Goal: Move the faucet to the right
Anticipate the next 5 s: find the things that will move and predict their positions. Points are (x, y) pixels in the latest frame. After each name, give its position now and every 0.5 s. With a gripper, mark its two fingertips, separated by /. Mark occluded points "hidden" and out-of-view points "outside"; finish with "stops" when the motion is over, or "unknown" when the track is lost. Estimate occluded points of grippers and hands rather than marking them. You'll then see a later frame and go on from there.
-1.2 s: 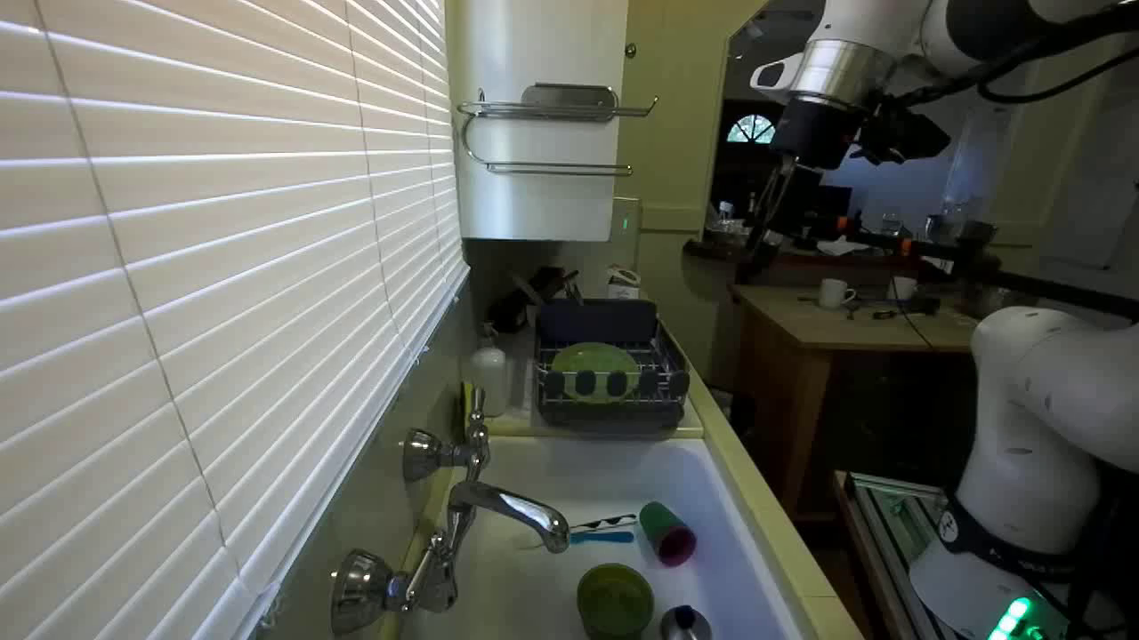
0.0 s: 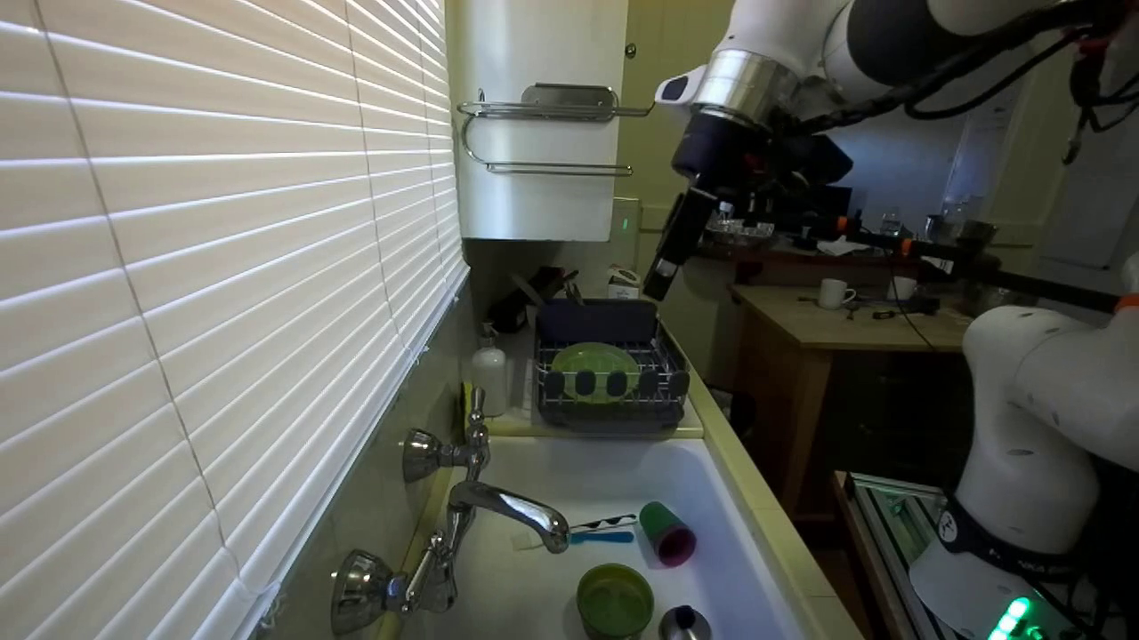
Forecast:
chrome faucet spout: (513, 508) (513, 508) (513, 508) (513, 508) (513, 508) (513, 508) (513, 508) (515, 504) (521, 487) (521, 473) (518, 463)
gripper: (651, 288)/(652, 297) (584, 373)/(584, 378) (567, 406)/(567, 406) (551, 430)/(551, 430) (515, 469)/(515, 470) (504, 509)/(504, 510) (509, 523)/(509, 524) (513, 521)/(514, 522) (539, 507)/(539, 507) (551, 485)/(551, 486) (557, 471)/(557, 471)

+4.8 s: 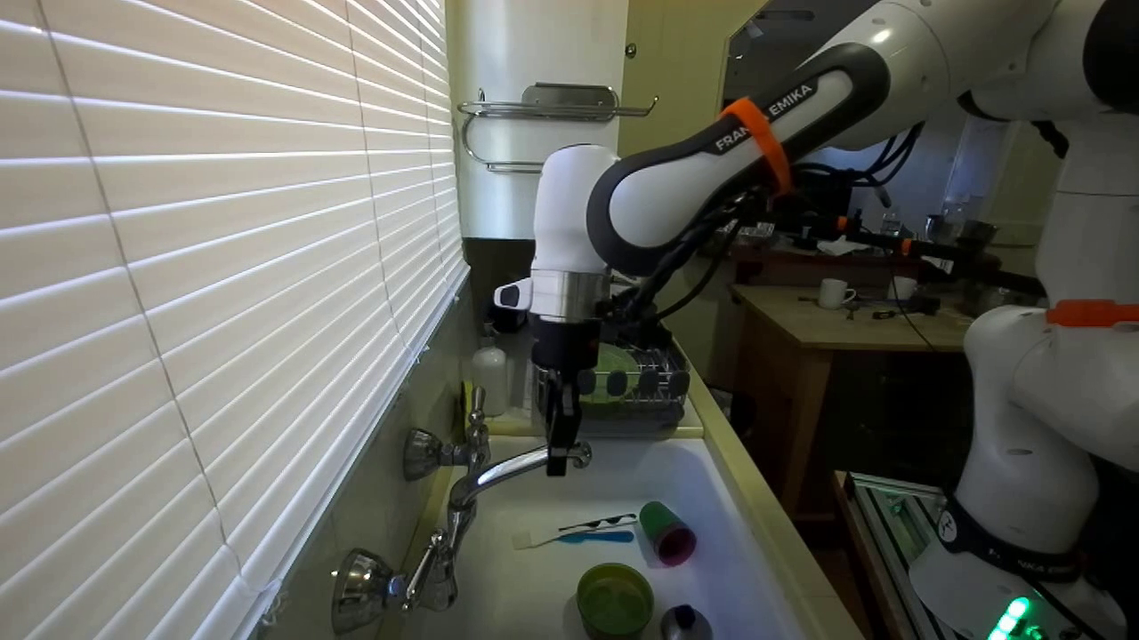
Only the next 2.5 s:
gripper: (556, 473)/(556, 473) (560, 459)/(560, 460) (574, 470)/(574, 470) (659, 446)/(662, 449) (682, 316)/(694, 342) (681, 239)/(696, 270)

